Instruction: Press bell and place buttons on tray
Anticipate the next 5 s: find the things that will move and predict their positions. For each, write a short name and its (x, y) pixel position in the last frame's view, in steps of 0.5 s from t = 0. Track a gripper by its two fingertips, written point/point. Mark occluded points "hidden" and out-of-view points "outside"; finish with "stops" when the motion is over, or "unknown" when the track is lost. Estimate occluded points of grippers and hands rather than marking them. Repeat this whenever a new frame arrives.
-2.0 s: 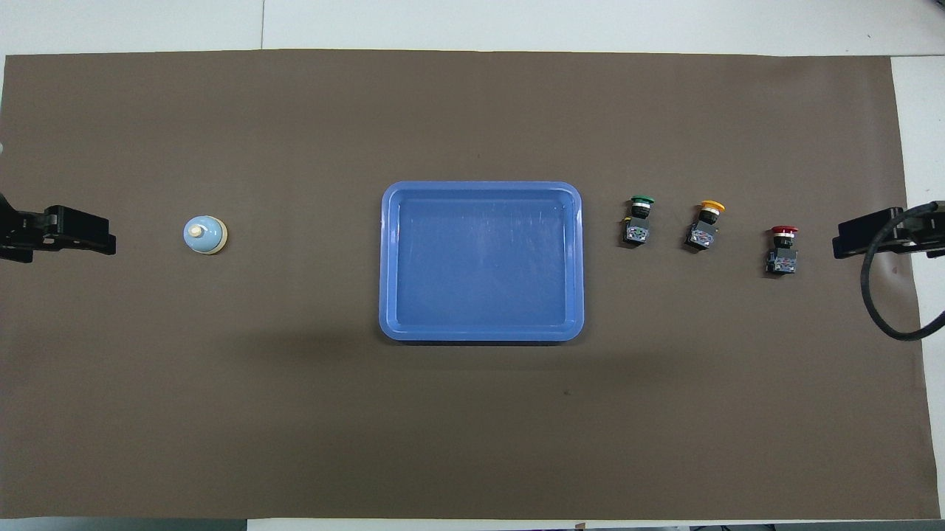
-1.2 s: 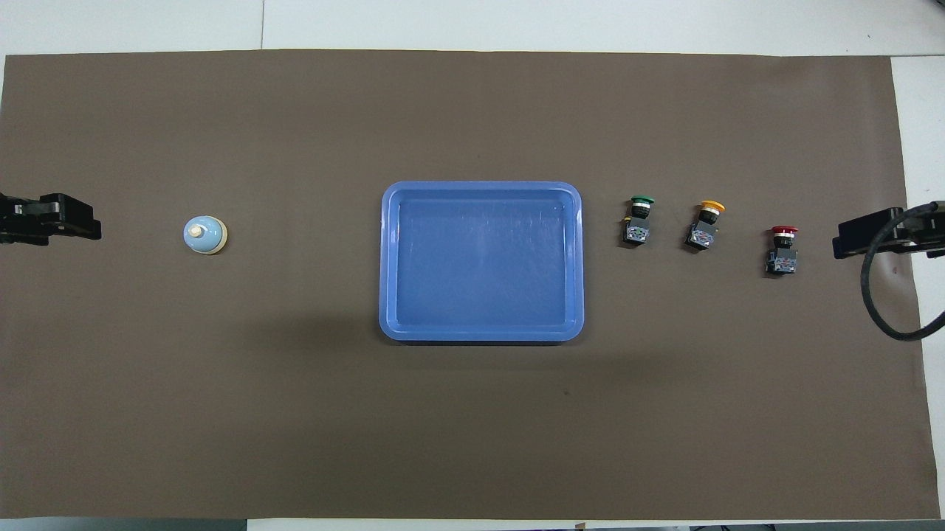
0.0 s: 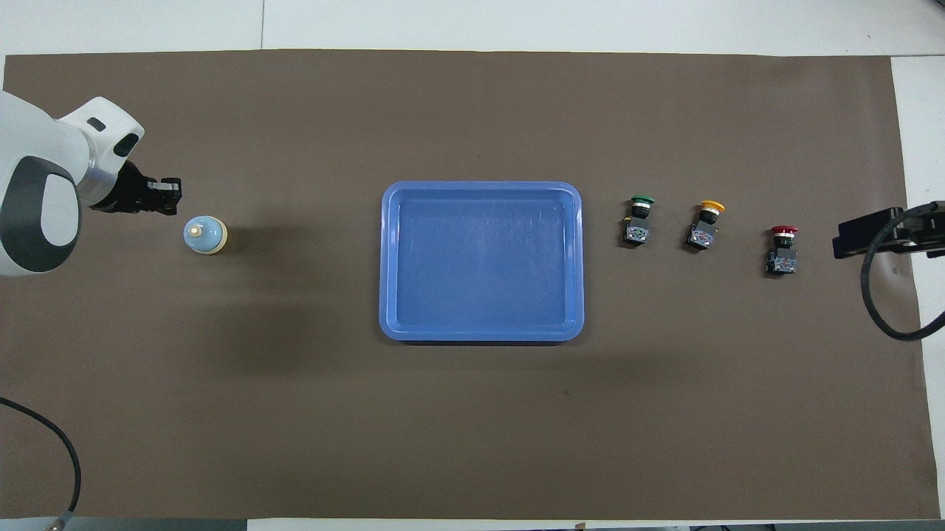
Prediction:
robot's left gripper: (169, 201)/(168, 201) (177, 218)/(176, 218) (179, 216)/(178, 216) (187, 217)/(186, 217) (192, 217)/(191, 217) (151, 211)/(148, 211) (101, 228)/(52, 234) (96, 247)/(20, 257) (101, 257)/(24, 266) (107, 269)/(31, 271) (108, 273)/(32, 275)
robot's right gripper: (932, 246)/(843, 247) (934, 246)/(845, 247) (933, 246)/(845, 247) (933, 246)/(844, 247) (933, 246)/(845, 247) (935, 247)/(846, 248) (928, 250)/(840, 251) (829, 245)/(754, 246) (723, 224)/(661, 220) (677, 217)/(622, 211) (661, 219)/(610, 210)

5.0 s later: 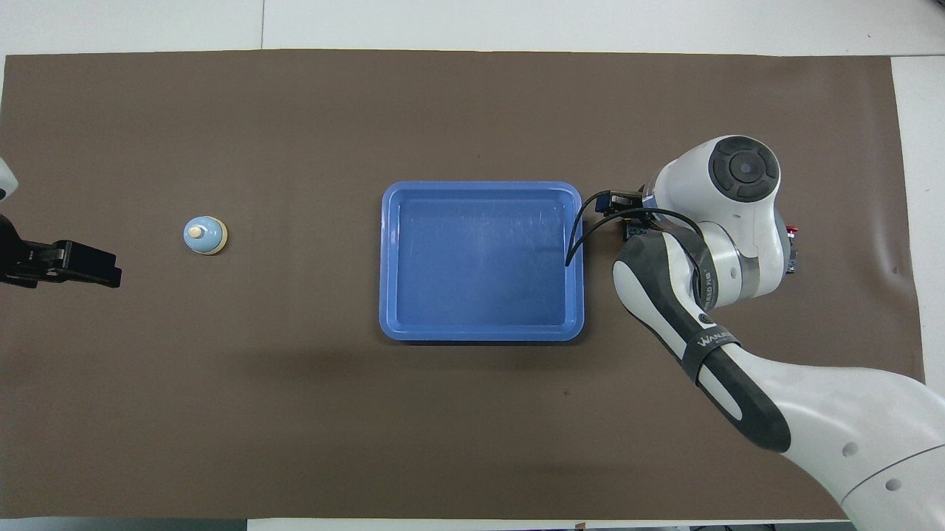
green-capped push button: (638, 221) (638, 221) (637, 220) (636, 216) (606, 193) (544, 208) (521, 227) stops
robot's right gripper: (661, 219)/(610, 210) (658, 219)/(609, 211) (645, 218)/(619, 213) (644, 216)/(622, 212) (635, 188)/(610, 184) (553, 214)/(529, 210) (531, 227)/(510, 222) (541, 228)/(513, 221) (588, 207)/(536, 189) (700, 197)/(642, 177) (722, 225)/(670, 204)

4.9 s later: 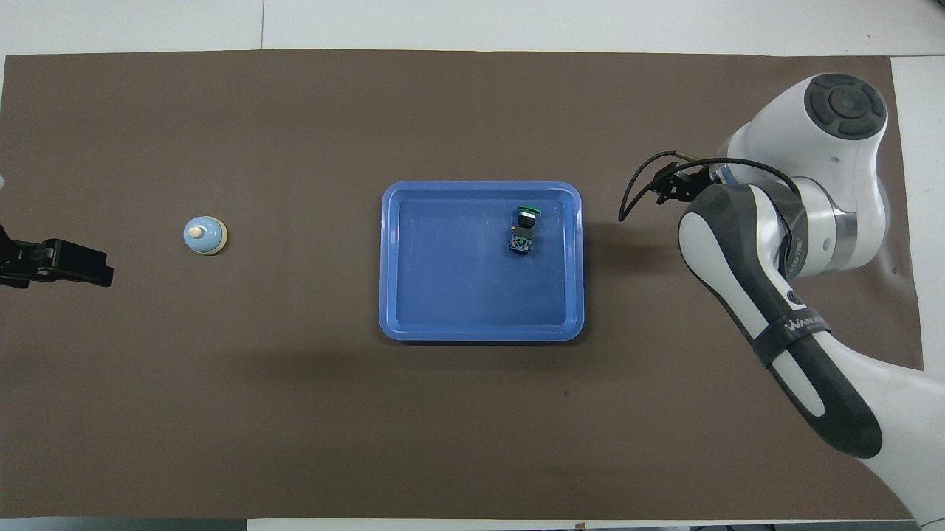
yellow-capped push button: hidden (706, 226) (706, 226) (703, 224) (686, 209) (600, 207) (501, 222) (481, 238) stops
robot's right gripper: (718, 218)/(664, 198) (724, 237)/(674, 217) (725, 236)/(677, 217) (707, 231)/(686, 223) (691, 215)/(669, 208) (601, 204)/(577, 197) (508, 237)/(485, 231) (491, 242)/(469, 237) (491, 251)/(468, 244) (519, 239)/(470, 221) (624, 201)/(570, 178)

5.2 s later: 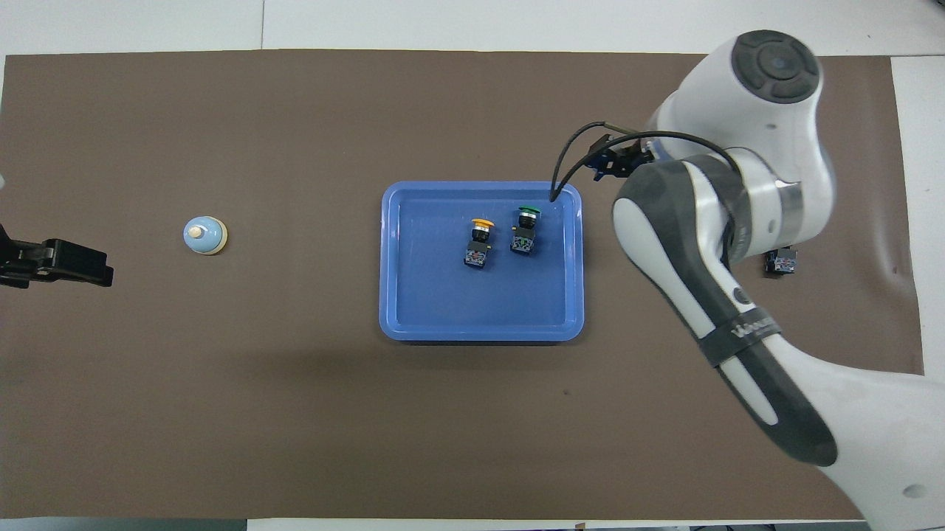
red-capped push button: (783, 251) (783, 251) (783, 251) (783, 251) (783, 251) (770, 240) (706, 211) (582, 203) (468, 219) hidden hidden
robot's right gripper: (682, 193)/(626, 173) (791, 210)/(733, 196) (828, 244)/(774, 231) (813, 257)/(762, 244) (797, 259)/(766, 252) (786, 254)/(764, 249) (723, 219)/(699, 214) (600, 209)/(576, 203) (491, 230)/(468, 223) (435, 261)/(412, 258) (441, 266)/(418, 263)

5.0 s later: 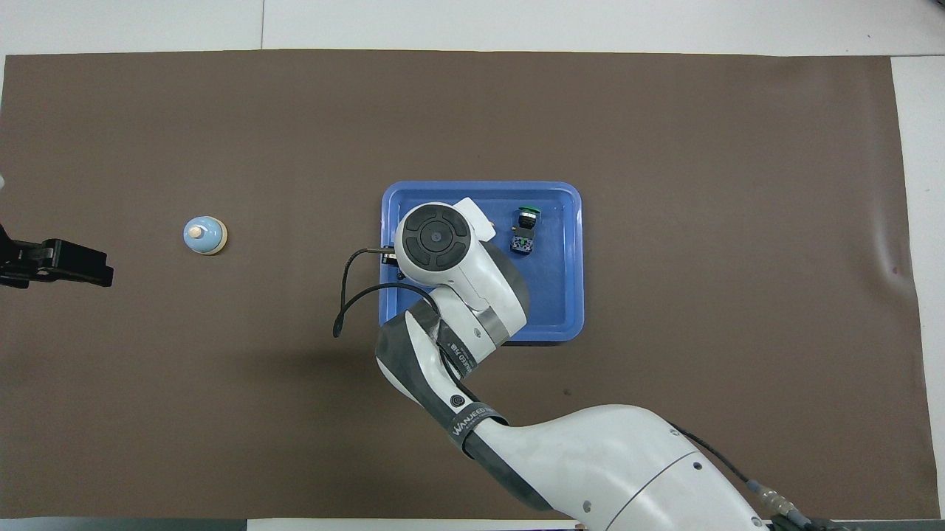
robot's left gripper: (100, 272)/(23, 275) (100, 272)/(23, 275) (100, 272)/(23, 275) (100, 272)/(23, 275) (100, 272)/(23, 275) (100, 272)/(23, 275) (99, 246)/(26, 254) (132, 207)/(120, 209) (173, 193)/(172, 193) (176, 207)/(175, 207) (183, 216)/(182, 216)
robot's right gripper: (440, 266)/(418, 263) (456, 270)/(413, 263) (503, 238)/(449, 223) (645, 203)/(582, 182) (781, 199)/(712, 197) (901, 224)/(820, 228) outside/(873, 252) stops

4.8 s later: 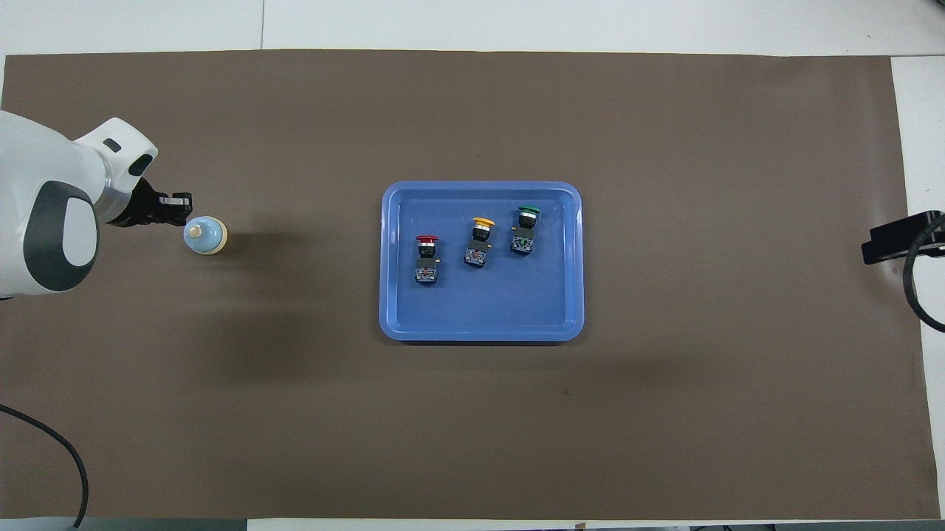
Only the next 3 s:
robot's left gripper: (180, 212)/(179, 212) (189, 220)/(188, 220) (192, 220)/(191, 220) (137, 225)/(129, 226) (116, 251)/(50, 258) (102, 262)/(24, 268) (105, 254)/(27, 261)

